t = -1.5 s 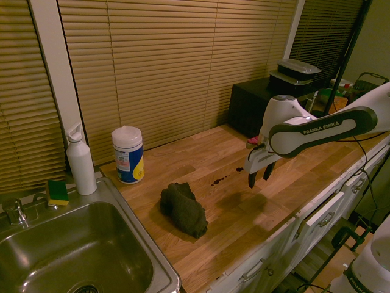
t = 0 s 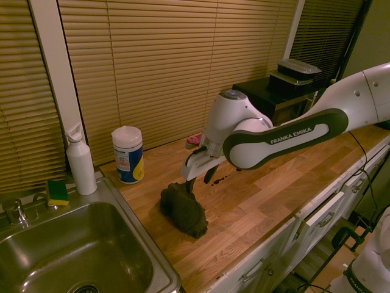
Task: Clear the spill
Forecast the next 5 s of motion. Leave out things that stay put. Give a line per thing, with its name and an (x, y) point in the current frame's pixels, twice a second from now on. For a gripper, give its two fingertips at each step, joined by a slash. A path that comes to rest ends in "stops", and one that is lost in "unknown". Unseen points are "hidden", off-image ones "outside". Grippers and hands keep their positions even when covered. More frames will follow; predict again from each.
dark gray cloth: (184, 209) (184, 209) (184, 209) (184, 209) (186, 207) (190, 199) (201, 188) (211, 180) (233, 170) (250, 163) (254, 162)
gripper: (208, 179)/(192, 188) (191, 188)/(175, 199) (189, 196)/(172, 207) (191, 197)/(174, 208) (189, 196)/(181, 201) (192, 191)/(188, 193) (203, 180)/(199, 181) (216, 173)/(213, 174) (236, 165)/(233, 166) (256, 159)/(253, 160) (260, 159)/(257, 159)

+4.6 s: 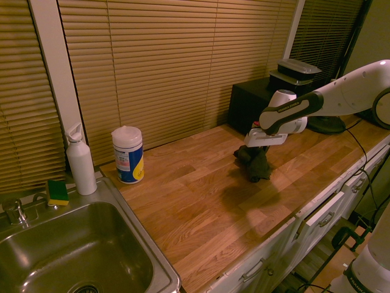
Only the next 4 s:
dark gray cloth: (253, 162) (254, 162) (249, 169) (235, 181) (213, 193) (197, 203) (188, 211) (186, 214) (184, 217)
gripper: (259, 159)/(256, 159) (259, 159)/(256, 159) (251, 165)/(248, 166) (233, 175)/(230, 177) (210, 186)/(207, 188) (191, 196)/(188, 199) (179, 207)/(176, 210) (178, 209)/(174, 212) (178, 209)/(171, 215)

